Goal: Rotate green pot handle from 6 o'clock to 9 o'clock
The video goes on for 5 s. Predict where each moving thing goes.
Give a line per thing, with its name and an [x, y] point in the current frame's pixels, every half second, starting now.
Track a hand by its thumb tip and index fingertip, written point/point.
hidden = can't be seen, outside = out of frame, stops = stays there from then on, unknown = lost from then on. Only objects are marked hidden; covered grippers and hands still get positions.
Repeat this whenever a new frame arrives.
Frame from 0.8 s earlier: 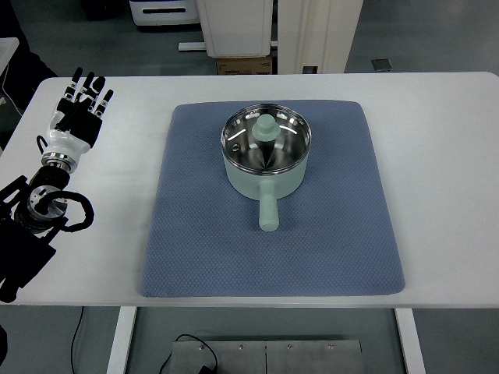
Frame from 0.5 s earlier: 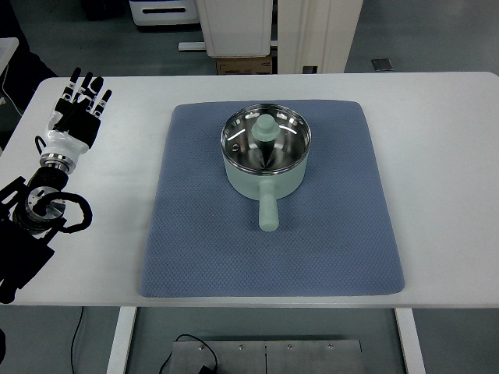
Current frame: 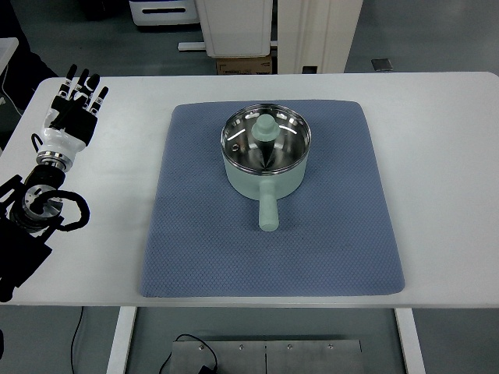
black and white robot hand: [96, 76]/[74, 65] [99, 72]/[77, 62] [206, 55]/[198, 31] [303, 60]/[314, 19] [346, 157]/[387, 88] [331, 203]/[374, 145] [317, 249]/[360, 201] [296, 250]/[339, 205] [283, 255]/[327, 211] [266, 254]/[312, 210] [254, 252]/[300, 208]

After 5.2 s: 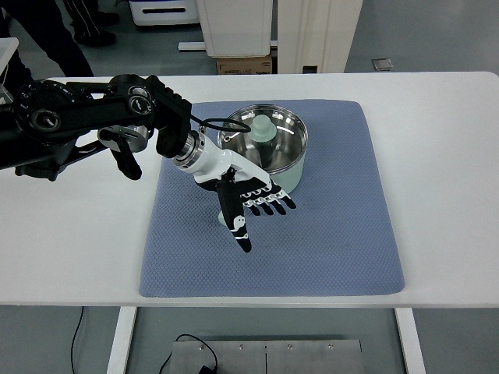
cream plastic bin: [317, 35] [317, 35] [317, 35] [317, 35] [317, 35] [317, 35] [317, 35] [317, 35] [366, 29] [413, 27] [357, 35]
black and white robot hand: [249, 251]/[295, 207] [223, 243]/[267, 199] [196, 232]/[238, 188] [178, 224]/[218, 178] [164, 218]/[203, 173] [159, 209]/[196, 164] [208, 171]/[246, 121] [201, 66]/[218, 38] [141, 14]/[144, 0] [79, 41]/[60, 23] [81, 71]/[60, 53]

